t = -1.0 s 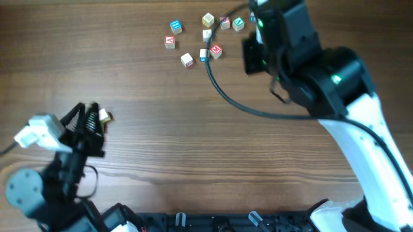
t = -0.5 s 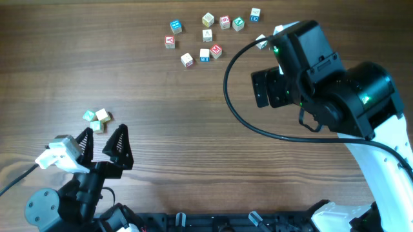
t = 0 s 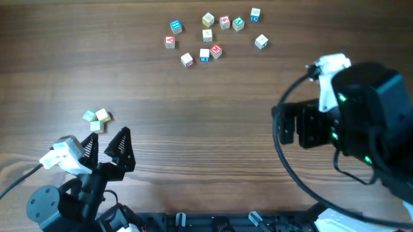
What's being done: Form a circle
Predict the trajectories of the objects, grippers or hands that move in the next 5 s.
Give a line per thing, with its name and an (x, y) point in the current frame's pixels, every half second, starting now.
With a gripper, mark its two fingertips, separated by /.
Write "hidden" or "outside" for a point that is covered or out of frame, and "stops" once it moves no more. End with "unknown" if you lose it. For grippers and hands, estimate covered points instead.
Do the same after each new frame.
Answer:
robot's left gripper: (97, 133)/(126, 129) (97, 133)/(126, 129) (97, 133)/(126, 129) (97, 133)/(126, 129) (97, 134)/(126, 129) (97, 134)/(126, 129) (97, 134)/(126, 129) (97, 134)/(126, 129) (97, 134)/(126, 129) (98, 132)/(127, 128) (104, 119)/(135, 117)
robot's right gripper: (273, 110)/(318, 100) (273, 107)/(318, 95) (270, 98)/(316, 82) (268, 92)/(315, 69) (305, 134)/(352, 117) (295, 115)/(338, 105) (298, 118)/(341, 107) (293, 121)/(330, 113) stops

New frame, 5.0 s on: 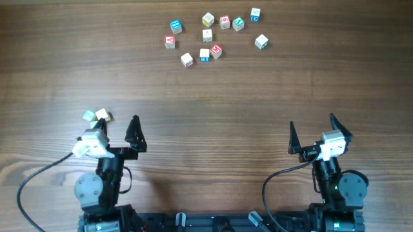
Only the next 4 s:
robot's left gripper: (104, 119)/(135, 117) (98, 126)/(130, 121) stops

